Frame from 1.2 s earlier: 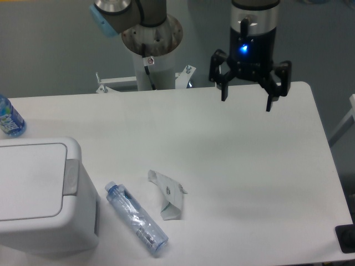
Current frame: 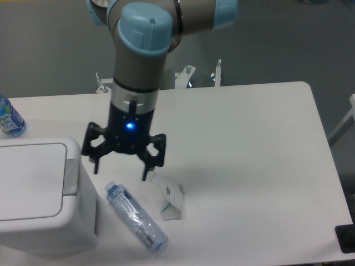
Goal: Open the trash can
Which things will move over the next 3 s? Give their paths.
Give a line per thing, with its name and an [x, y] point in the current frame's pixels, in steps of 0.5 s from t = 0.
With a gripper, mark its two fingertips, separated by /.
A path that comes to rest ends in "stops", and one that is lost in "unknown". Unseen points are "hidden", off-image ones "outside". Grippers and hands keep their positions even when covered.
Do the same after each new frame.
gripper: [139, 178]/[95, 172] [120, 189]/[75, 182] [117, 191]/[72, 184] [118, 193]/[73, 186] [118, 194]/[73, 187] stops

